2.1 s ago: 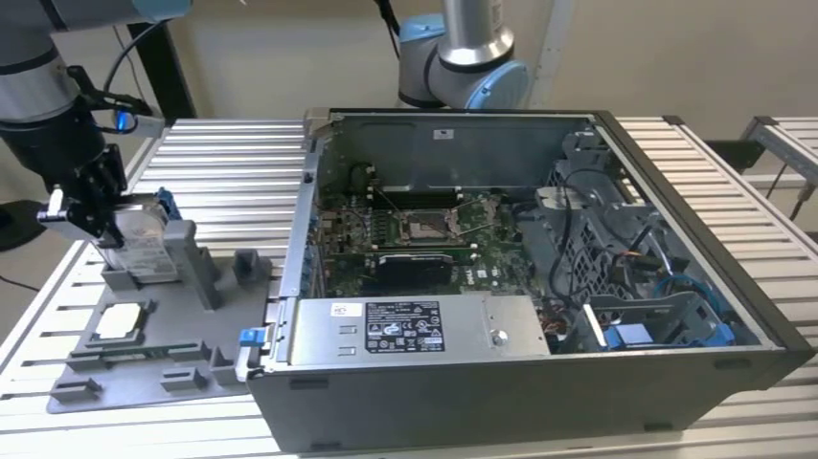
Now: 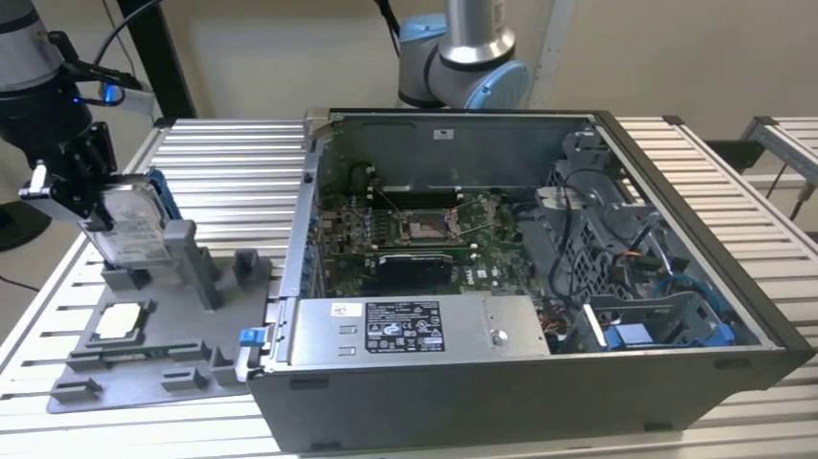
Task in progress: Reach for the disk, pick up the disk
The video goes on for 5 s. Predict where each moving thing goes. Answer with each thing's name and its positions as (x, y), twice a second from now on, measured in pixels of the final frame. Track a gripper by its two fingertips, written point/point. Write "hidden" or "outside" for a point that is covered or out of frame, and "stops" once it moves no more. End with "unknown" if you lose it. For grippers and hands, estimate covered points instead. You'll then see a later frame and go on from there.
hard disk in blue caddy: (137, 223) (135, 220) (132, 216) (130, 213) (128, 210) (126, 206) (124, 202) (122, 197) (119, 193) (117, 189) (115, 185)
black two-finger gripper: (100, 228)/(107, 217) (97, 224)/(104, 212) (94, 220)/(101, 209) (91, 217)/(99, 205) (89, 214)/(96, 202) (86, 210)/(94, 198) (84, 206)/(91, 194) (80, 201)/(88, 190) (77, 196)/(85, 185) (74, 192)/(83, 180) (71, 188)/(80, 176)

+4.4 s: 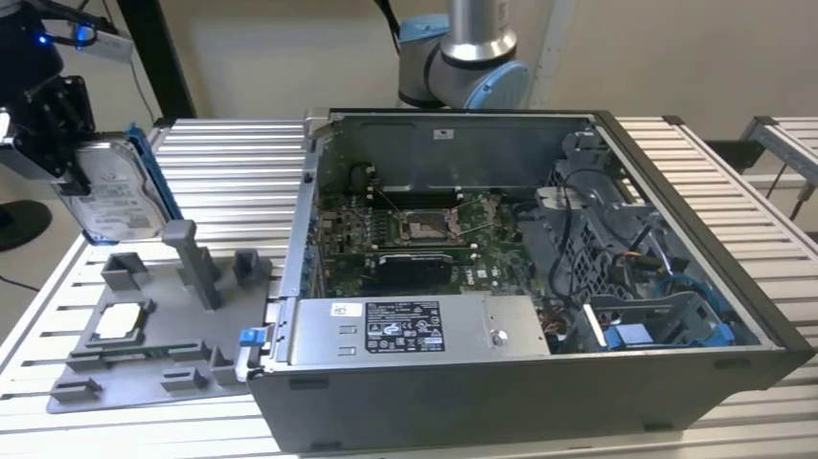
hard disk in blue caddy: (118, 190) (115, 186) (113, 182) (110, 178) (108, 174) (106, 170) (104, 166) (101, 161) (98, 157) (95, 152) (93, 148)
black two-finger gripper: (74, 193)/(83, 181) (72, 189)/(81, 177) (69, 185)/(78, 173) (67, 181)/(76, 169) (64, 176)/(73, 165) (61, 172)/(70, 160) (58, 167)/(67, 156) (55, 163)/(64, 151) (52, 159)/(61, 147) (49, 155)/(58, 143) (47, 150)/(56, 139)

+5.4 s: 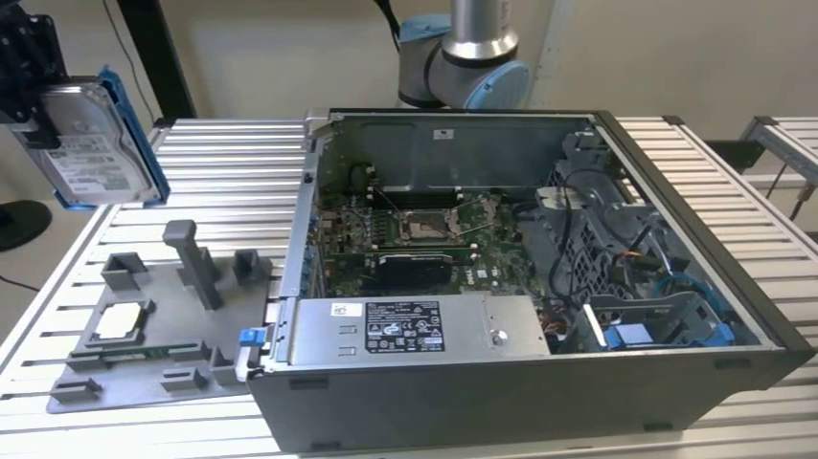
hard disk in blue caddy: (91, 144) (87, 140) (83, 134) (80, 128) (76, 121) (72, 115) (68, 108) (65, 102) (61, 95) (57, 88) (53, 82)
black two-finger gripper: (45, 147)/(54, 135) (41, 142)/(50, 131) (37, 137)/(46, 126) (34, 131)/(43, 120) (30, 125)/(39, 113) (25, 119)/(35, 107) (21, 112)/(31, 101) (17, 106)/(27, 94) (12, 98)/(22, 87) (7, 90)/(18, 80) (4, 84)/(14, 74)

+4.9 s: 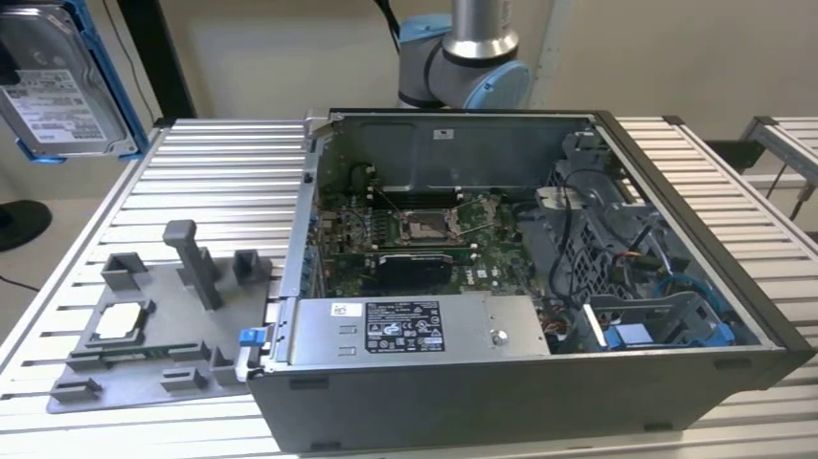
hard disk in blue caddy: (54, 83) (51, 79) (49, 75) (47, 72) (44, 68) (45, 66) (58, 66) (74, 66) (90, 66) (107, 66) (123, 65)
black two-finger gripper: (4, 84)/(14, 74) outside outside outside outside (0, 65)/(8, 56) (12, 65)/(21, 56) (27, 65)/(37, 56) (44, 65)/(54, 56) (62, 65)/(72, 56) (81, 65)/(90, 56)

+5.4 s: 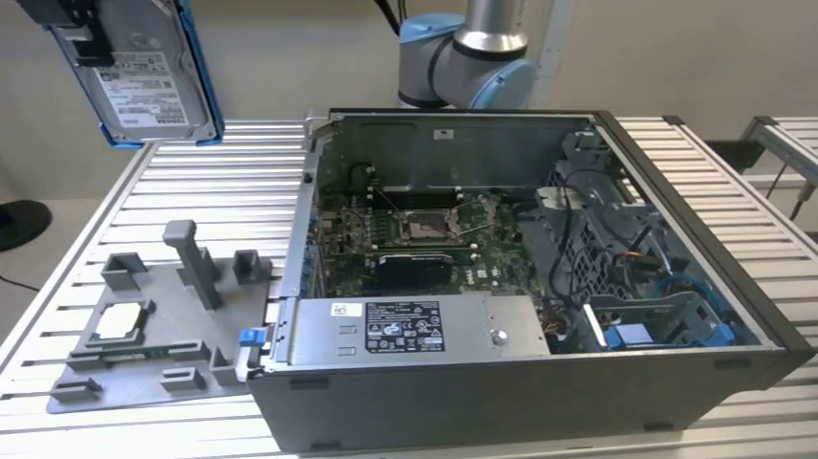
hard disk in blue caddy: (137, 65) (155, 65) (173, 65) (191, 65) (208, 65) (226, 65) (244, 64) (264, 64) (282, 64) (299, 64) (317, 64)
black two-finger gripper: (96, 65)/(105, 56) (115, 65)/(124, 56) (134, 65)/(142, 56) (152, 65)/(160, 56) (172, 65)/(179, 56) (192, 65)/(198, 56) (212, 65)/(217, 56) (231, 65)/(236, 56) (250, 65)/(255, 56) (269, 65)/(273, 56) (288, 65)/(292, 56)

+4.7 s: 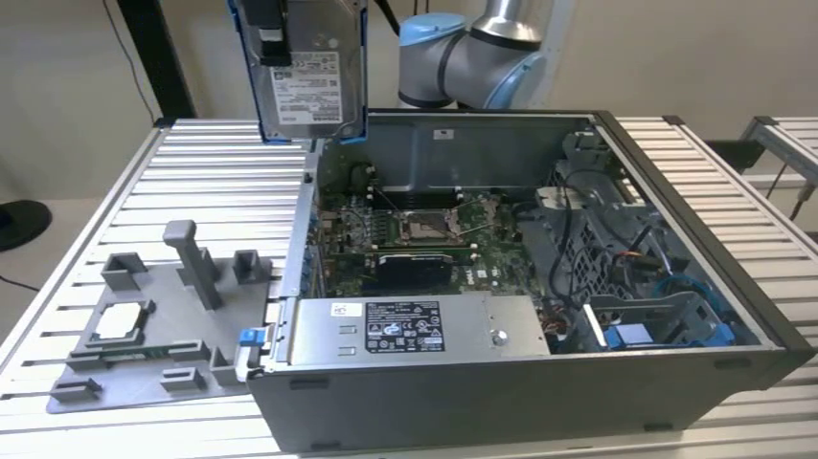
hard disk in blue caddy: (305, 64) (325, 64) (344, 64) (364, 64) (388, 63) (409, 62) (429, 62) (452, 62) (471, 62) (486, 62) (503, 62)
black two-finger gripper: (276, 65)/(280, 56) (297, 65)/(300, 56) (317, 65)/(320, 56) (336, 65)/(339, 56) (361, 65)/(362, 56) (383, 65)/(384, 56) (404, 65)/(404, 56) (429, 65)/(428, 56) (447, 65)/(446, 56) (463, 65)/(461, 56) (480, 65)/(478, 56)

